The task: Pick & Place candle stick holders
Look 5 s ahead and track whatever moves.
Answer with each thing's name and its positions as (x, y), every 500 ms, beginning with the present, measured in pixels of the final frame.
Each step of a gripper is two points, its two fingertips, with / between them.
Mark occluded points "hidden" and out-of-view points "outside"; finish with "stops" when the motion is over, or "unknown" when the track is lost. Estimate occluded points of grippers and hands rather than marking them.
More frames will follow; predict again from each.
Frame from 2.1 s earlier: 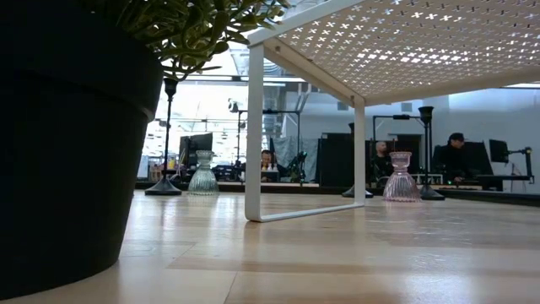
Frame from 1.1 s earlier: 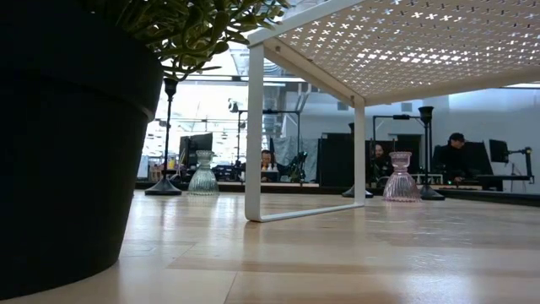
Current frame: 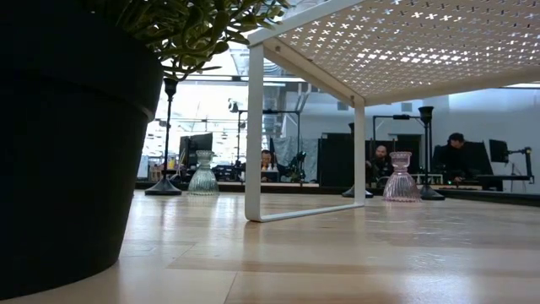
pink ribbed glass candle holder: (401, 178) (401, 178) (401, 178) (401, 178) (402, 178) (403, 178) (408, 178) (409, 169) (408, 151) hidden hidden
black robot gripper: outside outside outside outside (400, 151)/(415, 155) (402, 164)/(414, 170) (406, 165)/(417, 170) (404, 153)/(413, 156) (402, 133)/(410, 135) outside outside

